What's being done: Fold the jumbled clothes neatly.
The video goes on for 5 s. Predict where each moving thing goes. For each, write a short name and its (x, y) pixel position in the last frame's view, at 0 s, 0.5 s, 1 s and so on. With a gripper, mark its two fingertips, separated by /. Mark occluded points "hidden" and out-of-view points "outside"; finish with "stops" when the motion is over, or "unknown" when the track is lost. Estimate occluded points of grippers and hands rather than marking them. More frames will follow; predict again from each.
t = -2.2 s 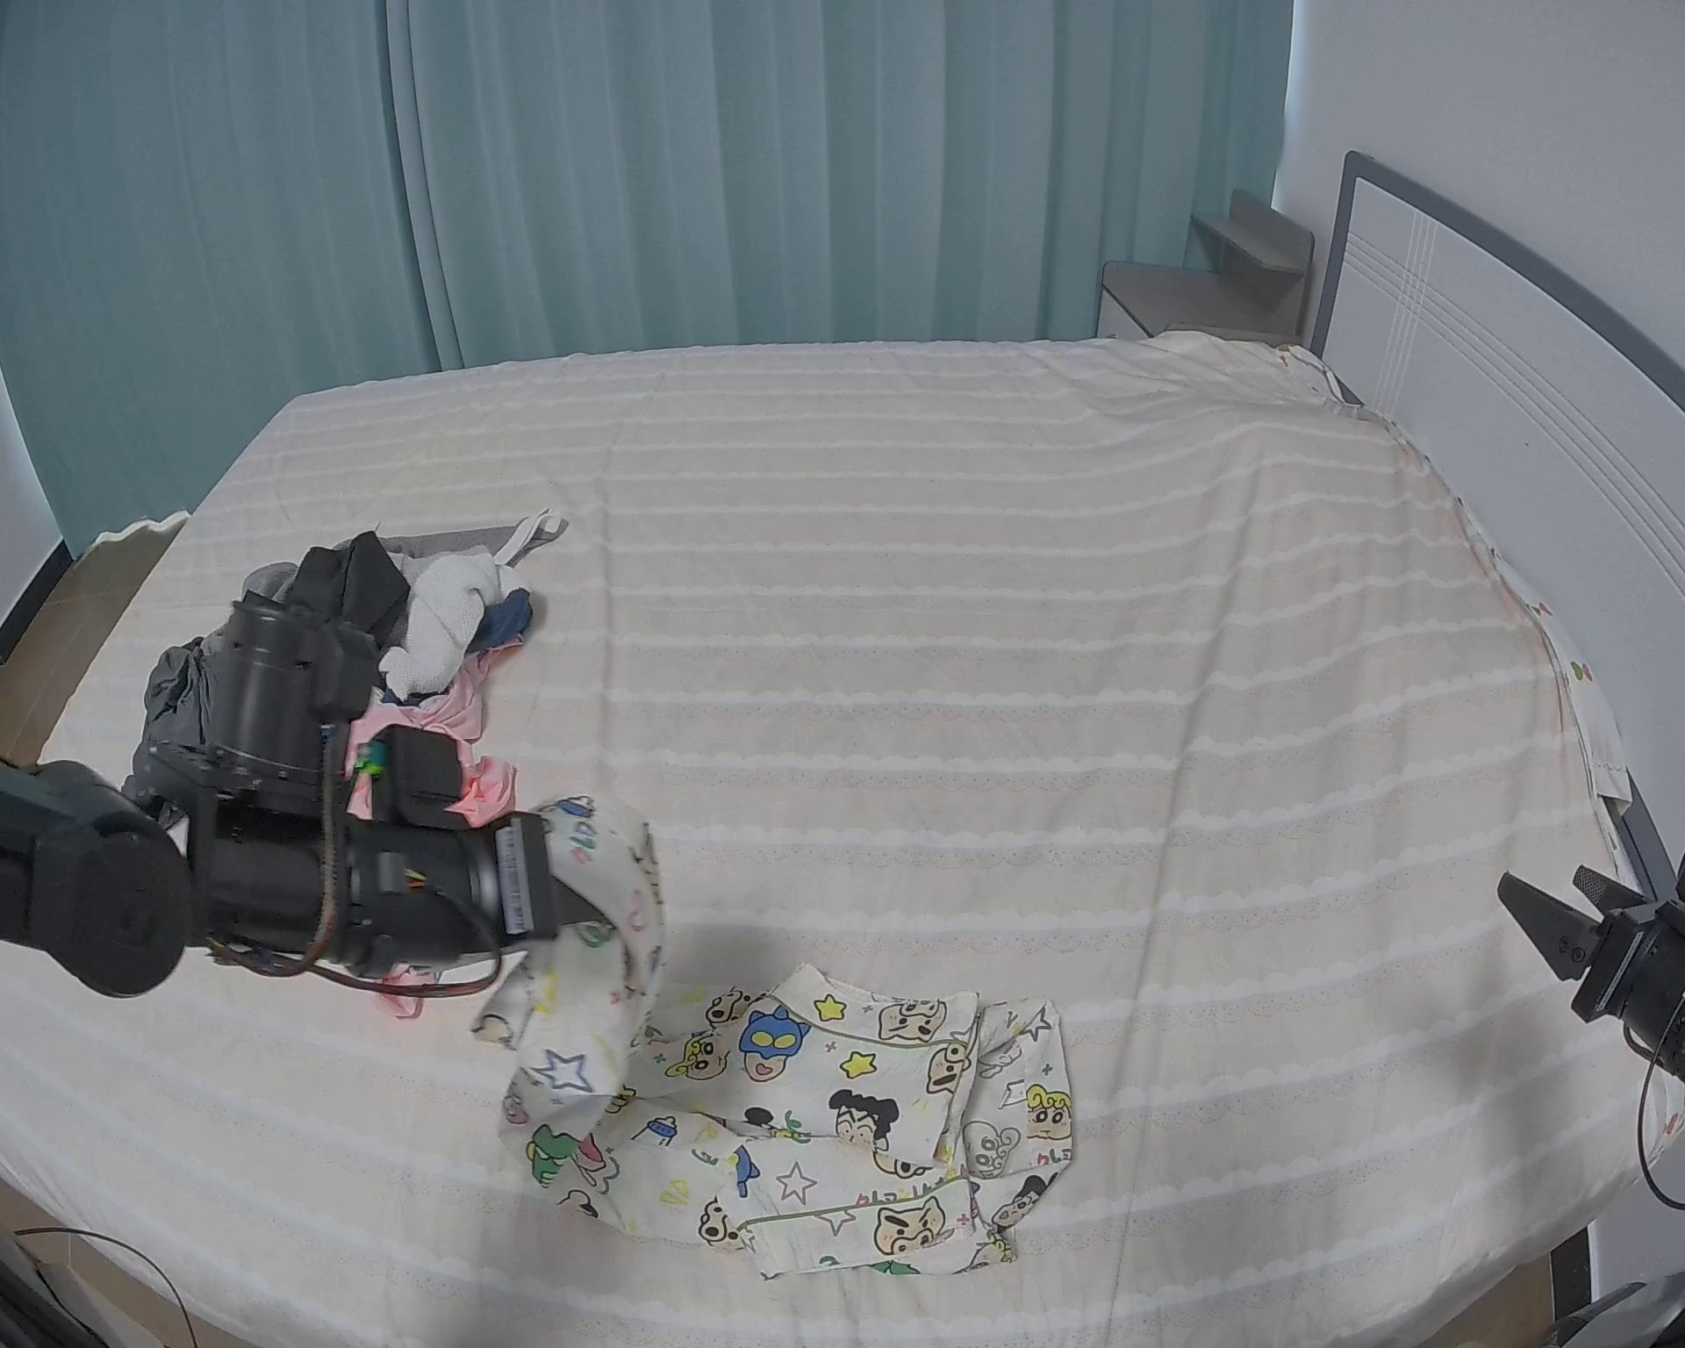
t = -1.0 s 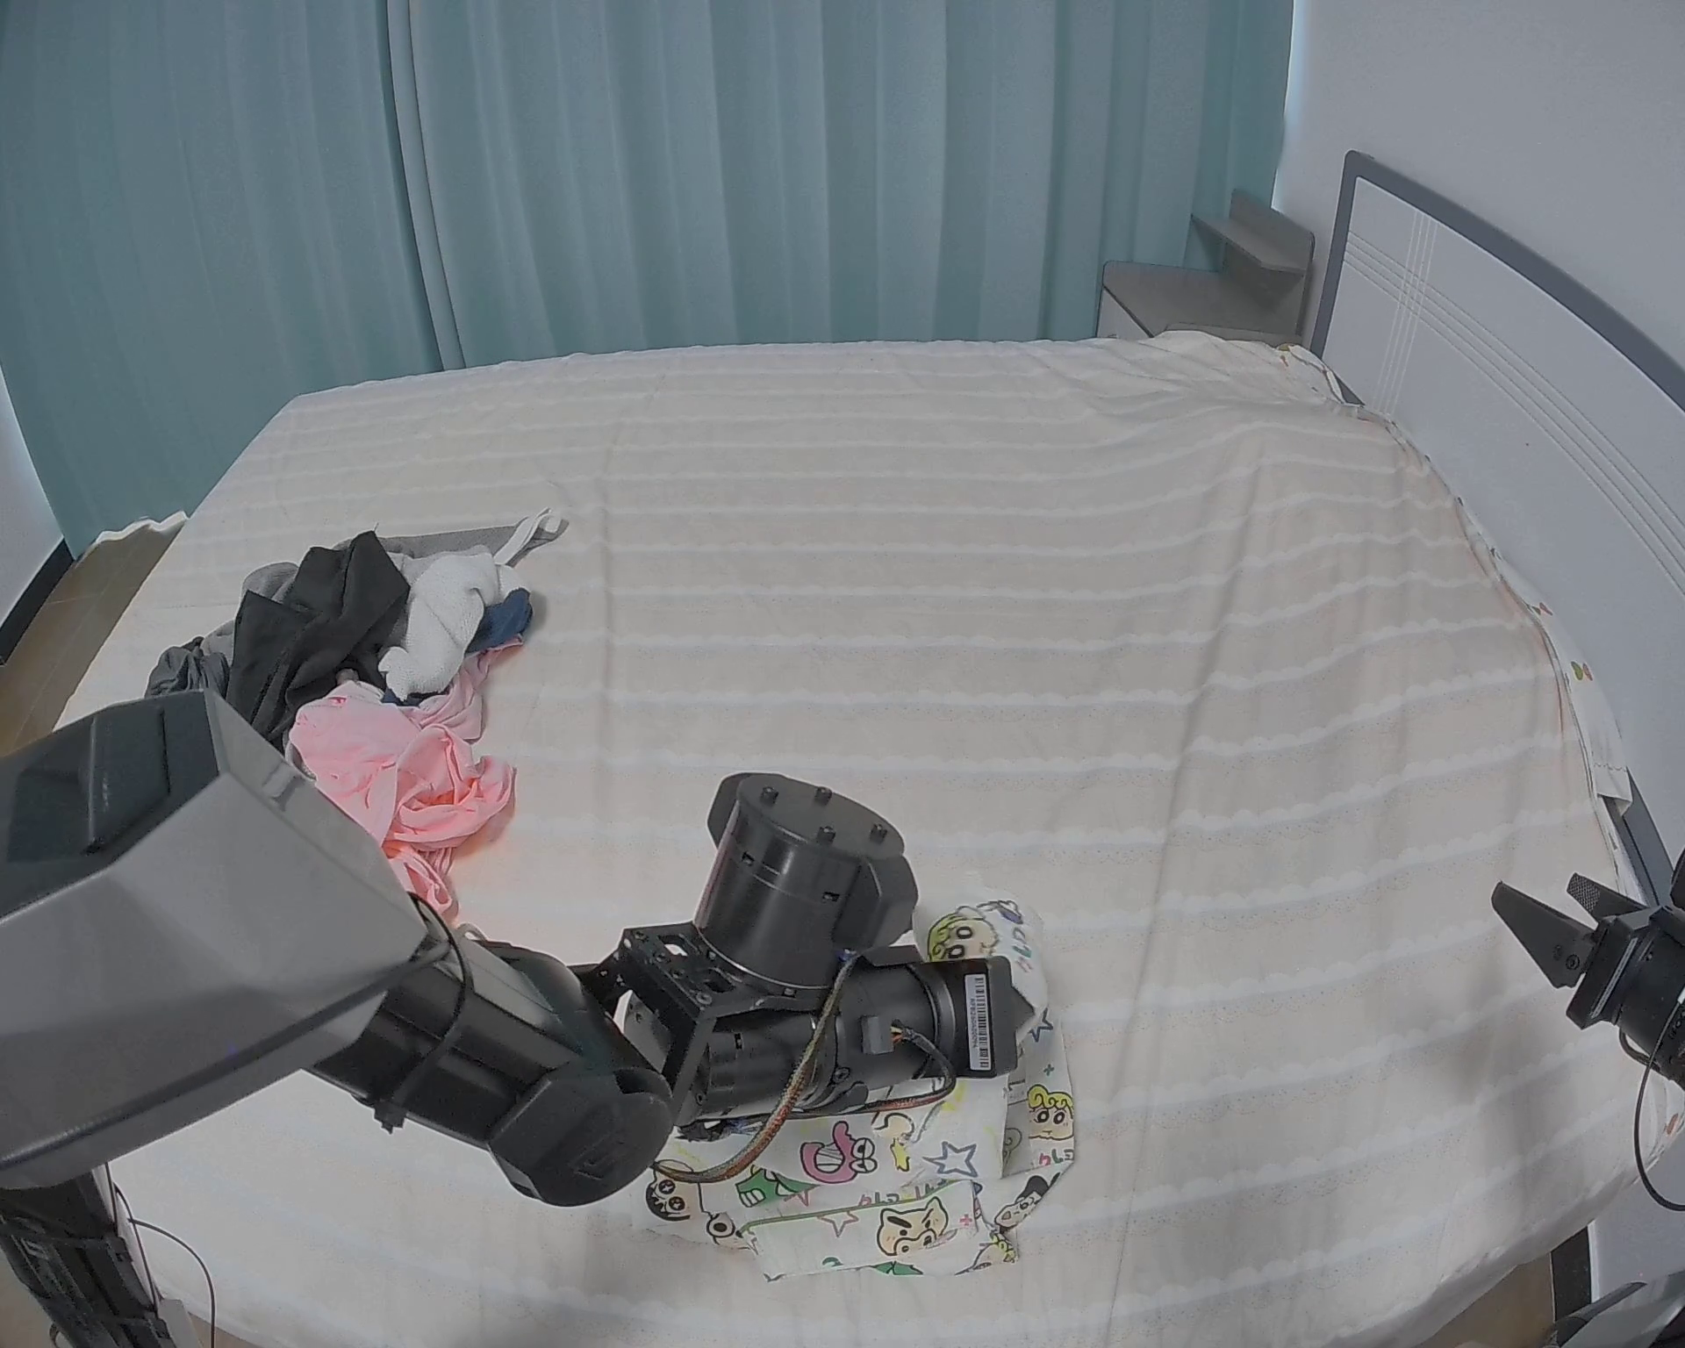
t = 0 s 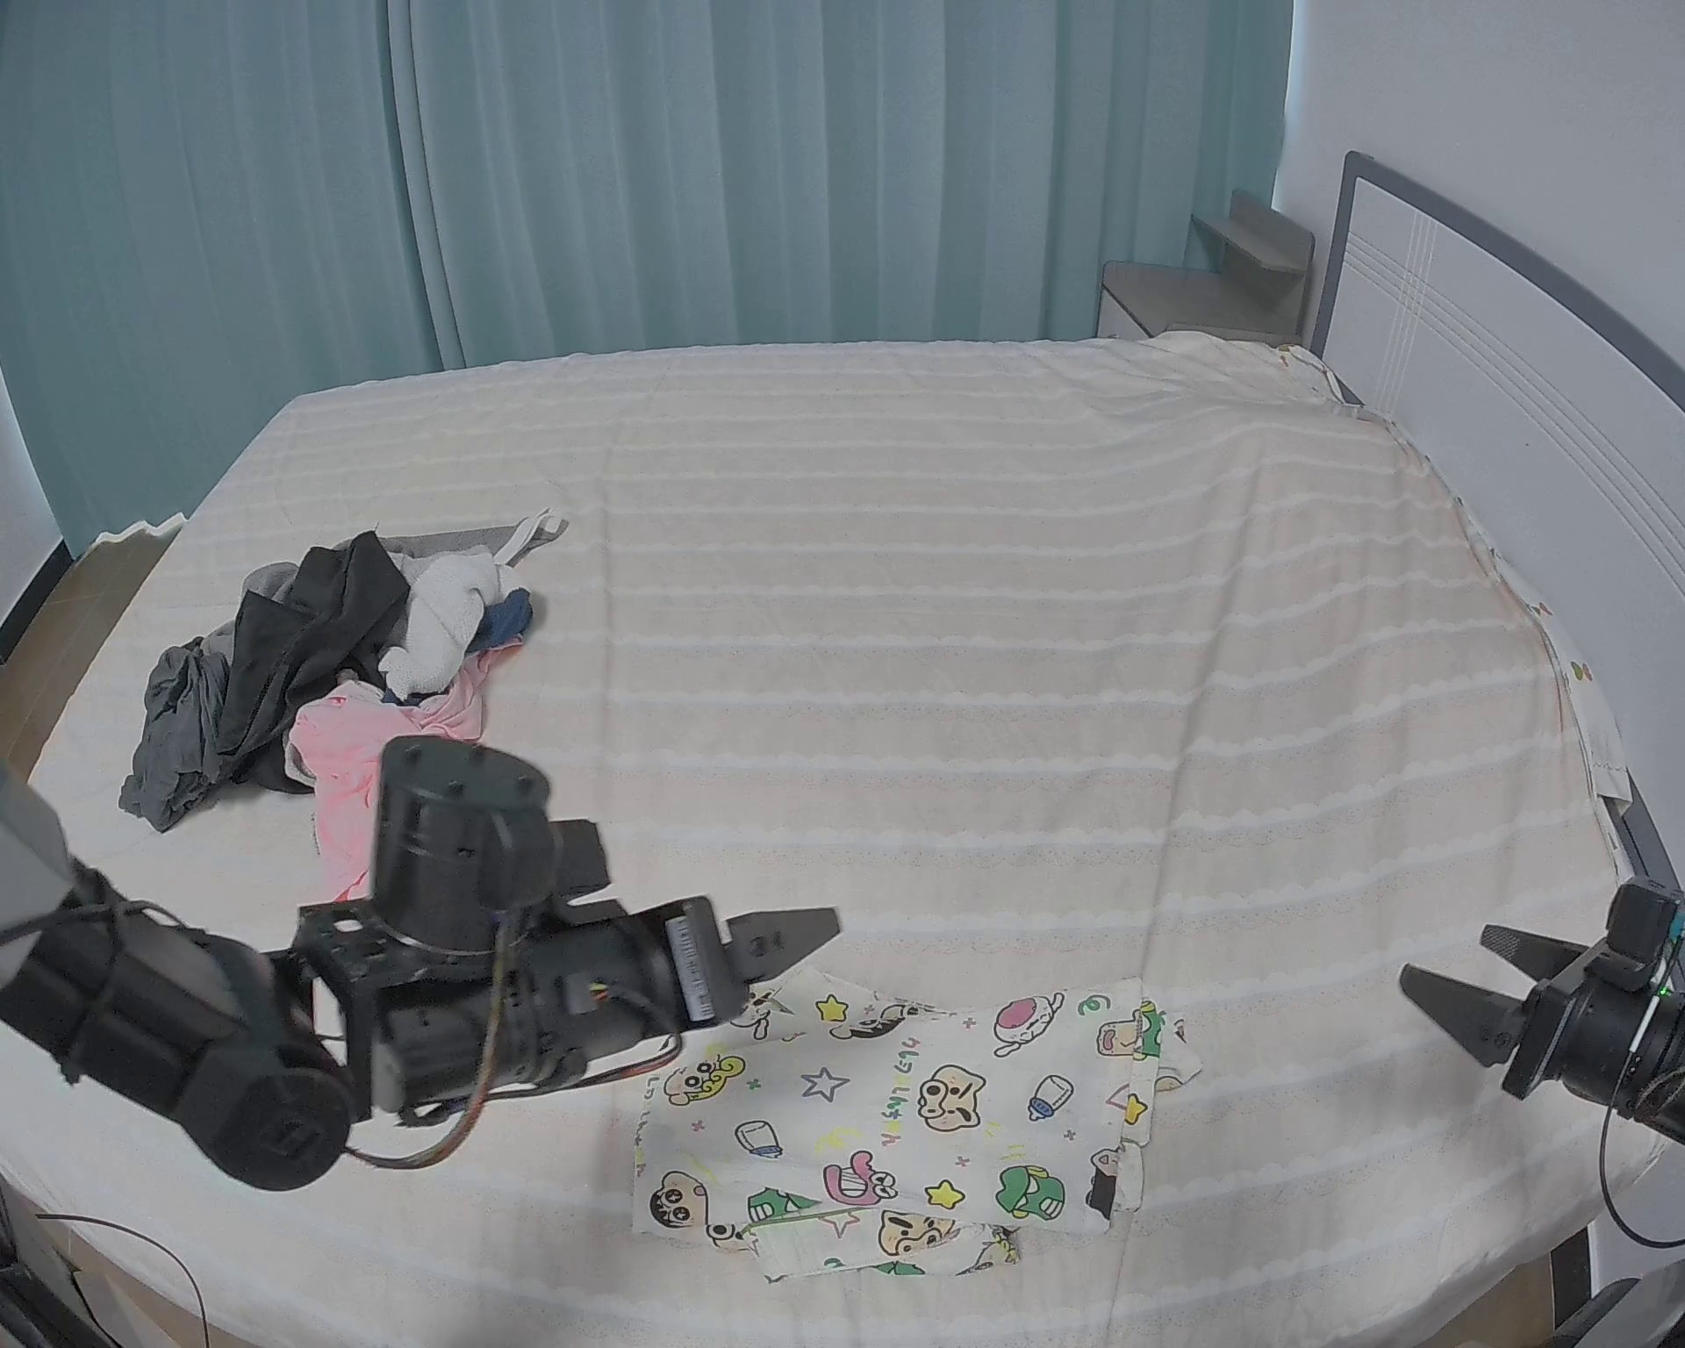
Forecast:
robot's left gripper: (685, 956)/(820, 918) (550, 981)/(639, 895) (521, 983)/(597, 892) (523, 992)/(600, 901) stops
robot's right gripper: (1410, 957)/(1487, 921) (1213, 936)/(1303, 926) (1092, 926)/(1184, 941) (1050, 962)/(1144, 973) (1100, 960)/(1105, 961) (1149, 914)/(1152, 915) (1124, 922)/(1216, 941) (1085, 1050)/(1181, 1048) (1051, 1117)/(1152, 1106) (1041, 1148)/(1130, 1133) (1118, 1147)/(1123, 1146)

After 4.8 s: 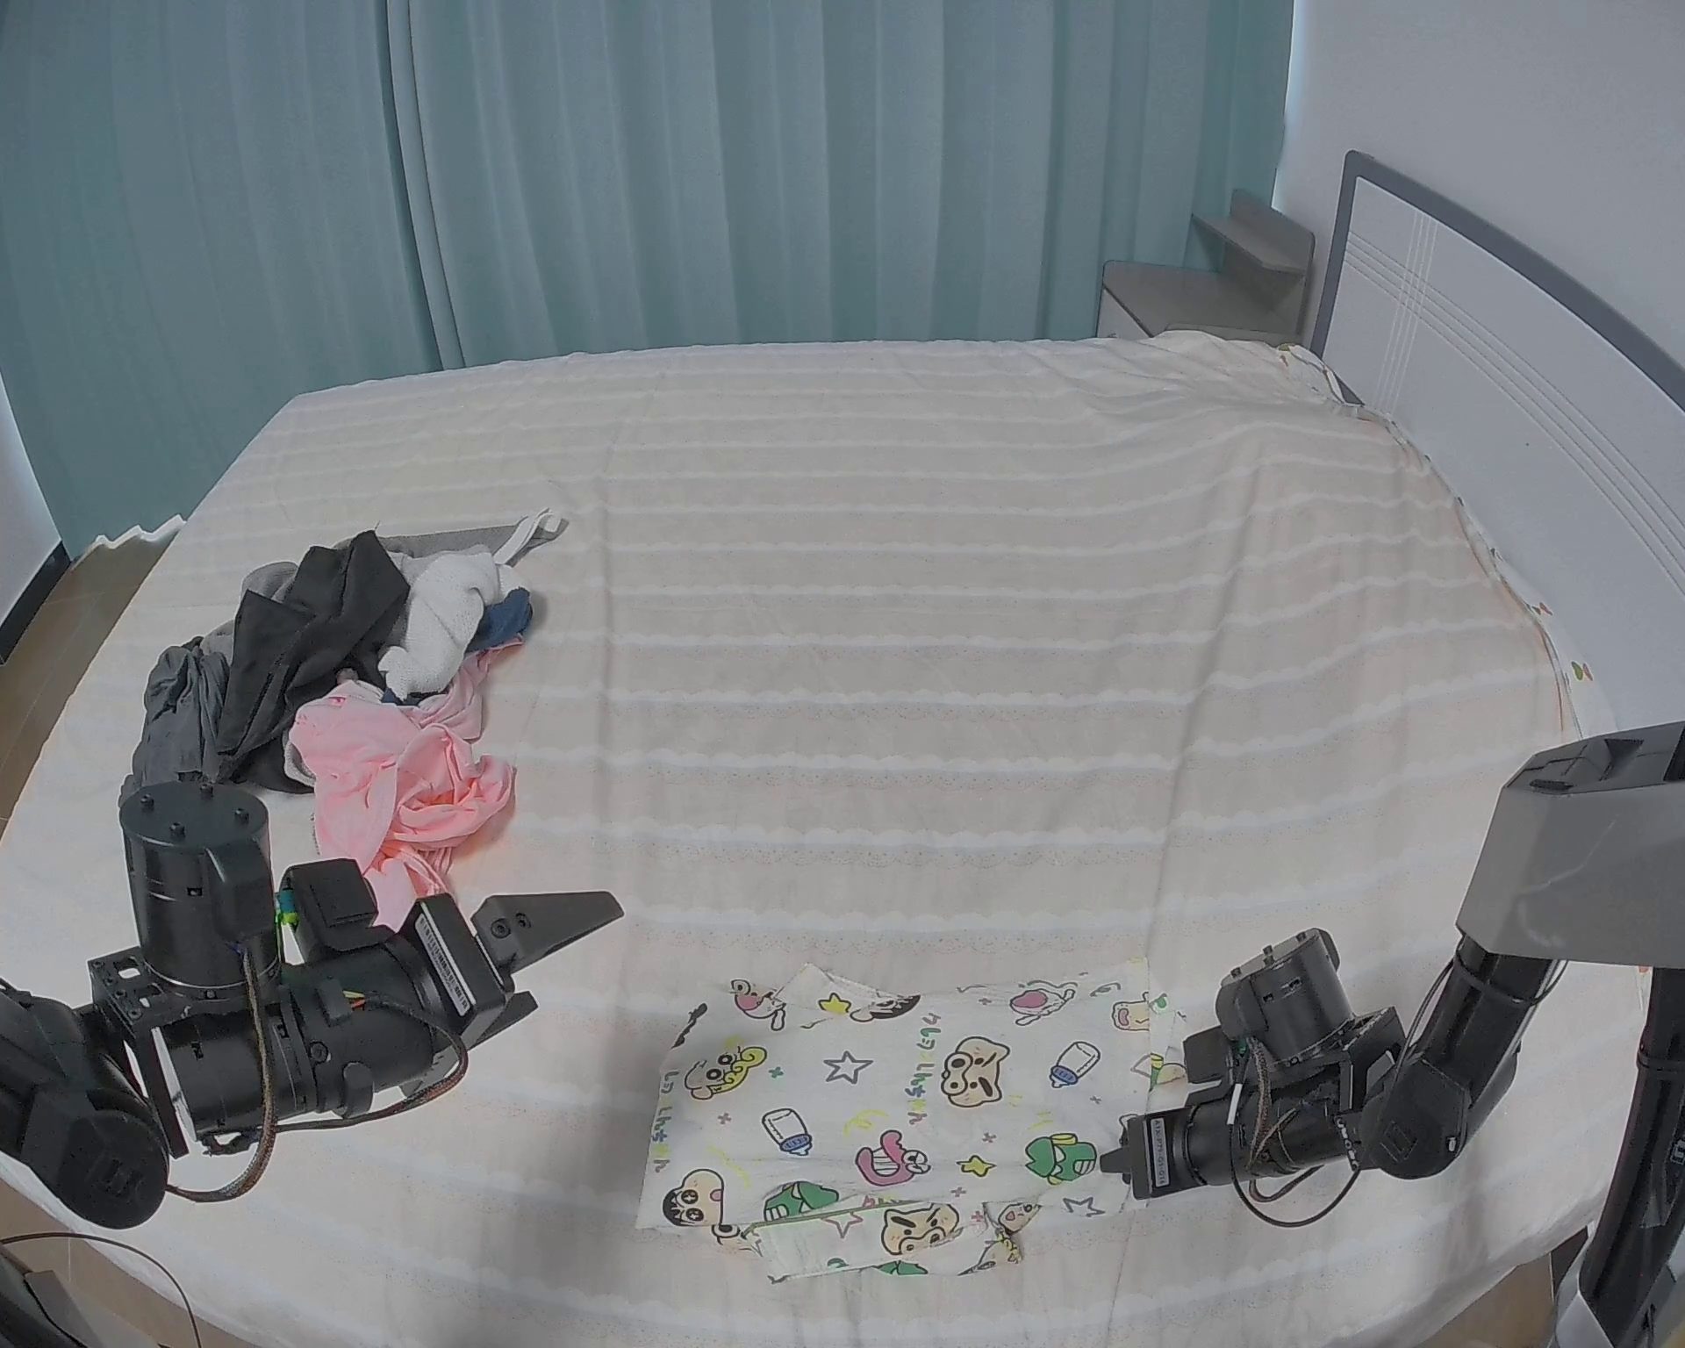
white cartoon-print garment: (916, 1111) (925, 1114) (935, 1116) (935, 1116) (935, 1116) (935, 1116) (932, 1117) (883, 1112) (702, 1081) (464, 1049) (366, 1050)
robot's left gripper: (525, 997)/(603, 907) (525, 997)/(602, 907) (526, 999)/(605, 910) (554, 1057)/(645, 984) (606, 1131)/(725, 1111) (655, 1101)/(773, 1088) (713, 1086)/(806, 1074) (725, 1076)/(735, 1074) (511, 1028)/(519, 1023) (249, 998)/(252, 992) (169, 1060)/(182, 1013)
robot's right gripper: (1099, 1148)/(1105, 1147) (1160, 1163)/(1165, 1161) (1152, 1175)/(1201, 1157) (1196, 1026)/(1300, 1004) (1448, 841)/(1529, 847) (1514, 822)/(1585, 826) (1528, 815)/(1597, 814) (1527, 818)/(1595, 816) (1519, 829)/(1587, 826) (1514, 836)/(1583, 833) (1509, 845)/(1578, 839)

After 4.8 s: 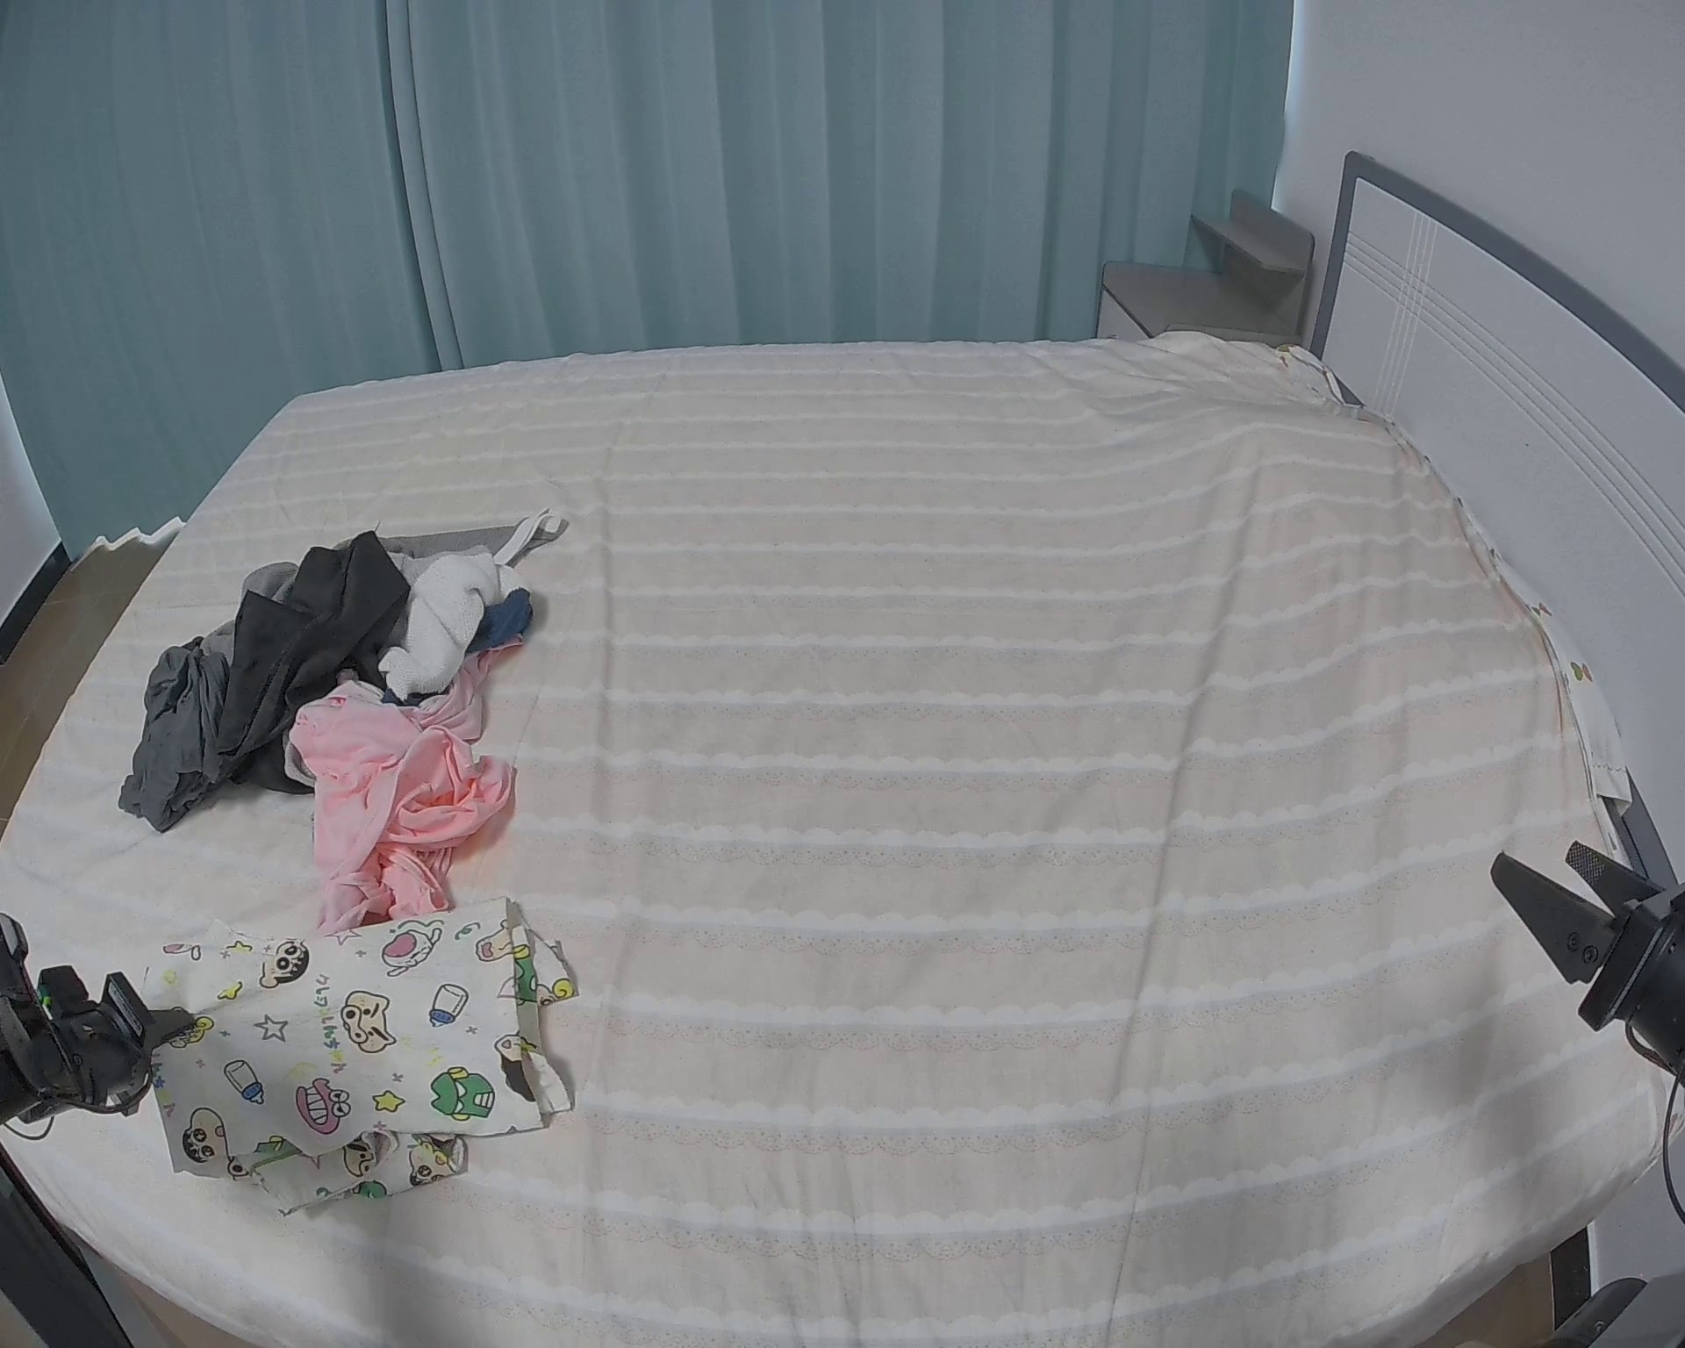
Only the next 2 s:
robot's left gripper: (184, 1026)/(187, 1019) (156, 1062)/(167, 985) (108, 893)/(84, 819) (273, 988)/(187, 1014) outside
robot's right gripper: (1509, 844)/(1578, 837) (1509, 845)/(1578, 838) (1540, 831)/(1604, 825) (1563, 1025)/(1629, 989) (1566, 1140)/(1651, 1062)

